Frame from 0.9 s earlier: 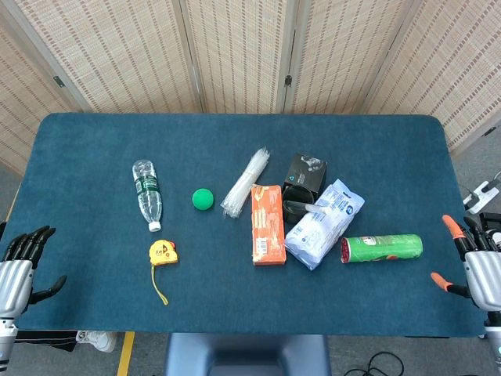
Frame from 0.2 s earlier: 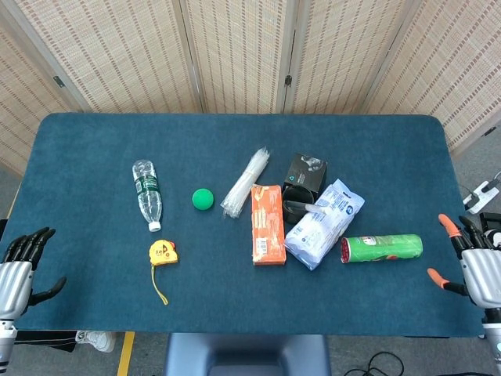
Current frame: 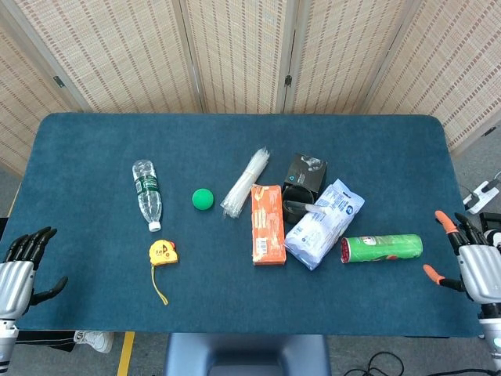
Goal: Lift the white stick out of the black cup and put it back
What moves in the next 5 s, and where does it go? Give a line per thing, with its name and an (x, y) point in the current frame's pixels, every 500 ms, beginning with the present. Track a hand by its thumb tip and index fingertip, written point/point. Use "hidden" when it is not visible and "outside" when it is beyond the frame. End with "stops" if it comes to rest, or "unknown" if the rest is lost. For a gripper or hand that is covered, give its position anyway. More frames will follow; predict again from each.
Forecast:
white stick: (308, 207) (308, 207) (308, 207) (308, 207) (308, 207) (308, 207) (309, 203) (322, 193) (334, 190) (346, 190) (347, 184)
right robot hand: (425, 266)/(438, 212) (385, 237)/(384, 201) (349, 225)/(348, 197) (329, 219)/(328, 198) (317, 216)/(316, 199) (311, 213)/(311, 200) (310, 208)/(311, 198) (323, 197)/(324, 187) (337, 193)/(337, 183) (346, 195)/(347, 184) (352, 187)/(352, 177)

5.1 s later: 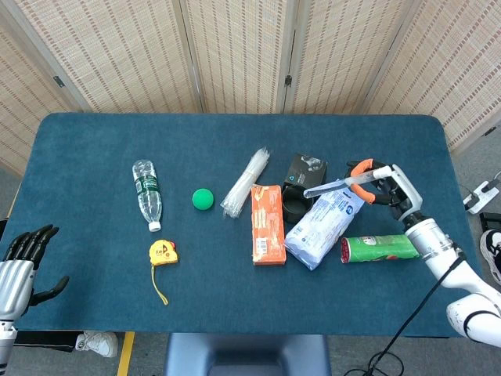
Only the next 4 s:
white stick: (347, 183) (347, 189) (349, 184) (346, 184) (326, 185) (305, 190) (301, 192) (299, 204) (298, 210)
right robot hand: (353, 185)/(353, 175) (348, 193)/(348, 183) (355, 186)/(353, 176) (350, 187)/(349, 176) (326, 190)/(326, 178) (305, 193)/(305, 182) (298, 198)/(302, 183) (303, 207)/(307, 165) (343, 209)/(342, 165)

